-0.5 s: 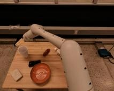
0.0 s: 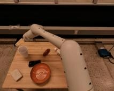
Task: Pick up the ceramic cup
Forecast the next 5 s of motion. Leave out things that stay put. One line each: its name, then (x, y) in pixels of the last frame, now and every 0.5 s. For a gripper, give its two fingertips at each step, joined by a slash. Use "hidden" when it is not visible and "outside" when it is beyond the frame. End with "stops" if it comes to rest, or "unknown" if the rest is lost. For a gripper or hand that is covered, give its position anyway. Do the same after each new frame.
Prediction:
robot's right gripper: (23, 41)/(16, 47) (23, 41)/(16, 47) (23, 41)/(16, 47) (23, 41)/(16, 47) (23, 41)/(16, 47) (23, 45)/(16, 52) (23, 48)/(15, 56) (22, 50)/(15, 58) (22, 51)/(15, 59) (24, 51)/(17, 59) (23, 53)/(19, 57)

